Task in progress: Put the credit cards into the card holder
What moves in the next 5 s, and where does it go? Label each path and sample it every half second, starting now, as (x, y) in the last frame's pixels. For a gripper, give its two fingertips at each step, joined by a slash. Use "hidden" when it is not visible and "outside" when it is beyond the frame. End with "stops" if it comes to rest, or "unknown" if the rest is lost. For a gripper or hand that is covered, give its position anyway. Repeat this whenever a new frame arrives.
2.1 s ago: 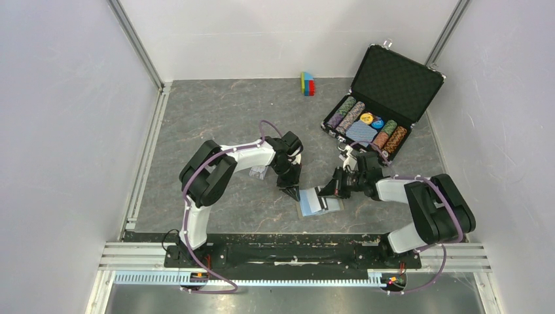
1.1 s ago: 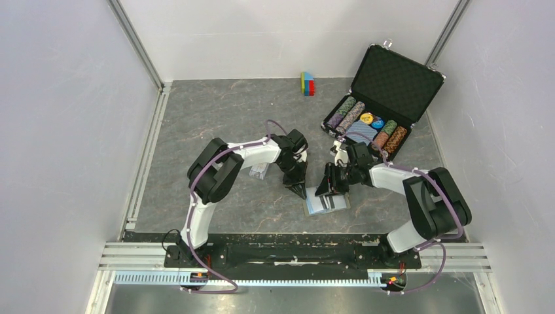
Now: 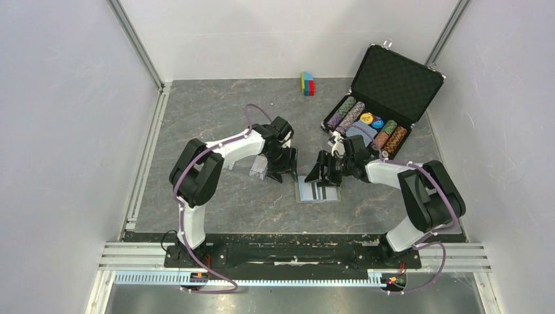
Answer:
card holder with blue sleeves: (317, 189) (319, 192) (328, 192) (325, 190) (323, 189) (317, 189) (317, 189) (316, 189) (316, 189) (306, 188) (304, 189)
robot's left gripper: (283, 181)/(297, 180) (295, 187)/(308, 182) (309, 180)/(313, 178) (317, 182)/(317, 182) (304, 179)/(304, 179) (287, 180)/(295, 178) (302, 183)/(310, 181) (300, 185)/(307, 184) (308, 185)/(310, 184) (303, 182)/(303, 182) (304, 182)/(310, 182)
robot's right gripper: (306, 181)/(316, 184) (306, 180)/(318, 183) (309, 178)/(320, 181) (314, 168)/(326, 170) (315, 171)/(327, 171) (311, 176)/(317, 175) (317, 187)/(318, 187) (318, 189)/(318, 189) (316, 190)/(316, 190) (315, 178)/(315, 178) (323, 182)/(324, 182)

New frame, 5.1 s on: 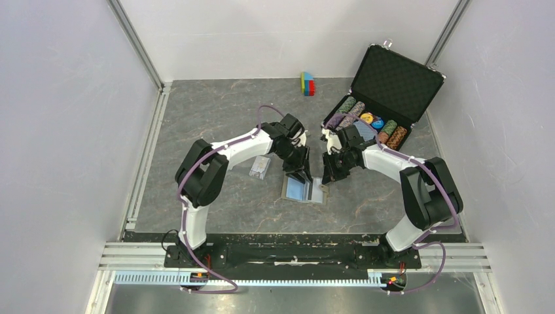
robot's left gripper: (306, 183)/(311, 182) (314, 193)/(320, 192) (316, 175)/(325, 173) (267, 152)/(277, 148) (248, 165)/(260, 164) (256, 171)/(259, 170) (254, 174)/(260, 173) (258, 173)/(258, 173) (257, 172)/(261, 171) (258, 171)/(261, 171) (265, 169)/(267, 169)
robot's right gripper: (323, 183)/(324, 182) (330, 176)/(331, 176) (325, 173)/(328, 173) (301, 165)/(309, 163) (279, 169)/(287, 169) (272, 163)/(274, 164) stops

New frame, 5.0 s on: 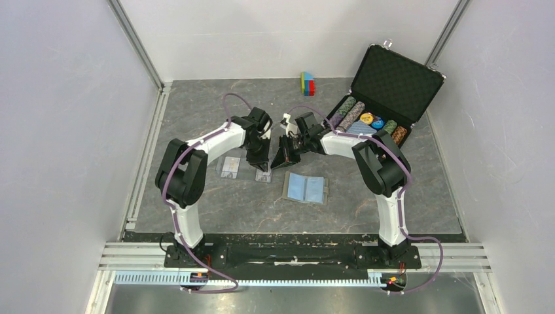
white patterned credit card: (264, 171) (264, 171) (264, 171) (265, 170) (265, 170) (264, 170) (264, 170) (264, 162) (265, 150) (270, 143) (271, 143)
robot's left gripper: (265, 170)/(266, 170) (257, 168)/(266, 169) (259, 169)/(260, 169) (259, 169)/(260, 169) (262, 165)/(263, 165) (269, 166)/(270, 166) (268, 172)/(268, 172) (267, 163)/(267, 163) (267, 154)/(267, 154) (271, 148)/(272, 148) (264, 148)/(269, 145)
robot's right gripper: (272, 167)/(273, 168) (272, 168)/(273, 168) (272, 168)/(273, 168) (273, 168)/(273, 168) (273, 168)/(274, 169) (273, 169)/(274, 169) (273, 168)/(274, 169) (274, 161)/(283, 162) (270, 148)/(278, 147) (273, 142)/(273, 142) (275, 142)/(275, 142)

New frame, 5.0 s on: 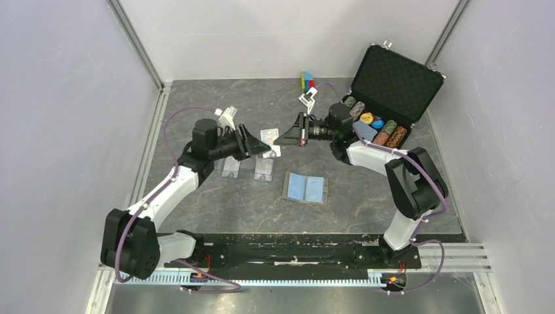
white patterned credit card: (271, 143) (273, 141) (274, 139) (274, 139) (292, 148) (312, 183) (312, 185) (311, 188) (309, 188) (307, 185) (303, 185)
robot's left gripper: (265, 149)/(270, 146) (273, 144)/(273, 144) (274, 141)/(274, 141) (274, 140)/(274, 140) (278, 151)/(280, 150) (293, 184)/(295, 184) (286, 192)/(286, 192) stops
robot's right gripper: (275, 142)/(275, 142) (277, 141)/(277, 141) (279, 135)/(279, 135) (278, 136)/(278, 136) (290, 143)/(290, 143) (315, 178)/(315, 178) (316, 181)/(316, 181) (314, 182)/(314, 182) (312, 185)/(312, 185) (310, 181)/(310, 181) (307, 182)/(307, 182)

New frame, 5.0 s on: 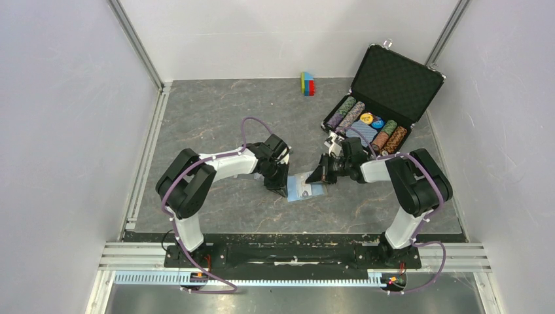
robot's left gripper: (286, 195)/(287, 195) (286, 195)/(287, 195) (286, 195)/(288, 196) (285, 194)/(288, 194) (280, 190)/(284, 190) (284, 192)/(284, 192) (285, 190)/(285, 190) (282, 186)/(293, 186) (292, 185)/(303, 183) (293, 184)/(304, 181) (288, 183)/(301, 181)
robot's right gripper: (307, 182)/(307, 182) (305, 183)/(305, 183) (301, 184)/(301, 184) (299, 185)/(303, 186) (303, 187)/(307, 187) (299, 189)/(300, 189) (297, 189)/(302, 191) (301, 186)/(308, 187) (304, 186)/(309, 188) (306, 185)/(311, 187) (307, 182)/(311, 184)

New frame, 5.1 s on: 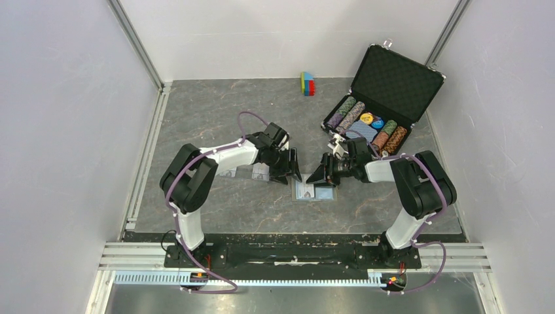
card holder with blue sleeves: (313, 188) (316, 189) (317, 190) (313, 192) (302, 192) (300, 192) (297, 192) (294, 187) (297, 187) stops
white patterned credit card: (305, 187) (307, 188) (308, 186) (304, 188) (294, 188) (291, 188) (289, 187) (286, 182) (290, 182) hidden hidden
robot's left gripper: (288, 183)/(301, 180) (295, 181)/(307, 179) (308, 175)/(314, 173) (305, 176)/(305, 176) (294, 177)/(294, 177) (291, 176)/(291, 176) (288, 175)/(288, 175) (284, 168)/(285, 168) (294, 172)/(302, 173) (301, 181)/(312, 181) (303, 185)/(308, 185)
robot's right gripper: (307, 181)/(311, 184) (309, 183)/(313, 186) (309, 182)/(313, 185) (309, 180)/(314, 184) (313, 177)/(318, 178) (315, 188)/(319, 189) (309, 196)/(312, 196) (311, 204)/(314, 204) (311, 201)/(315, 201) (314, 182)/(318, 182) (309, 165)/(314, 165)

